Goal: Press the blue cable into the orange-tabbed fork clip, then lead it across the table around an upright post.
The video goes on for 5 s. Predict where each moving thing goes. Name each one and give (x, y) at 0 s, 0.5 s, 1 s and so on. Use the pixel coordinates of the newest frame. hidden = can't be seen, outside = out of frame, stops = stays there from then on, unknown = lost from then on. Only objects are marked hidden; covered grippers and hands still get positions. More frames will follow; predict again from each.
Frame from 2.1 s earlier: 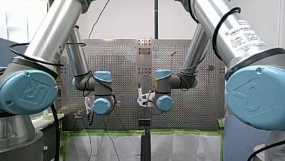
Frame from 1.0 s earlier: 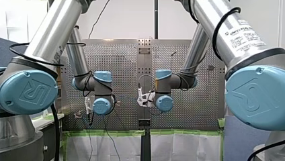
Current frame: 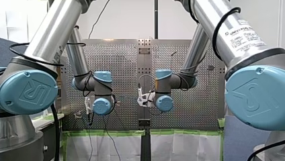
robot's left gripper: (112, 98) (112, 98) (112, 98) (112, 98) (112, 98) (112, 98) (113, 100) (113, 100) (113, 100) (120, 98) (118, 89)
robot's right gripper: (153, 95) (153, 95) (153, 95) (153, 95) (153, 95) (153, 95) (153, 95) (153, 100) (155, 115) (154, 107) (151, 93)

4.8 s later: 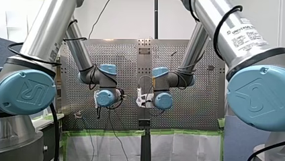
blue cable: (112, 108) (110, 105) (109, 111) (107, 113) (106, 116) (105, 117) stops
robot's left gripper: (122, 94) (114, 92) (110, 101) (106, 105) (100, 109) (101, 109) (101, 112) (99, 111) stops
robot's right gripper: (152, 99) (151, 88) (151, 95) (152, 101) (151, 104) (149, 107) (149, 112) stops

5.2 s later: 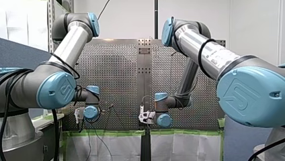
robot's left gripper: (97, 110) (99, 112) (99, 112) (97, 112) (98, 113) (100, 111) (103, 113) (102, 121) (102, 123) (103, 115) (102, 110)

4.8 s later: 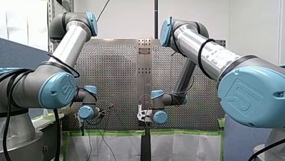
blue cable: (102, 118) (103, 117) (103, 117) (103, 117) (103, 115) (104, 114) (105, 113) (104, 114) (104, 114) (105, 114) (107, 114)
robot's right gripper: (150, 113) (151, 113) (152, 113) (151, 116) (152, 113) (154, 110) (159, 109) stops

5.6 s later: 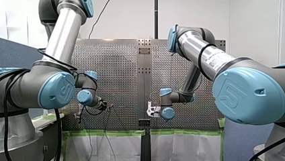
robot's left gripper: (105, 106) (105, 107) (106, 113) (107, 111) (108, 110) (108, 110) (111, 111) (120, 107) stops

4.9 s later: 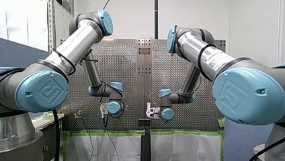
blue cable: (109, 114) (109, 114) (109, 114) (109, 113) (109, 112) (110, 111) (110, 107) (111, 105) (111, 104) stops
robot's left gripper: (121, 106) (121, 106) (119, 106) (119, 106) (119, 106) (121, 101) (123, 91) (124, 78) (125, 71) (126, 64) (127, 52)
robot's right gripper: (157, 111) (157, 111) (157, 111) (157, 112) (157, 112) (159, 106) (158, 95) (157, 81) (156, 66) (158, 54) (161, 48)

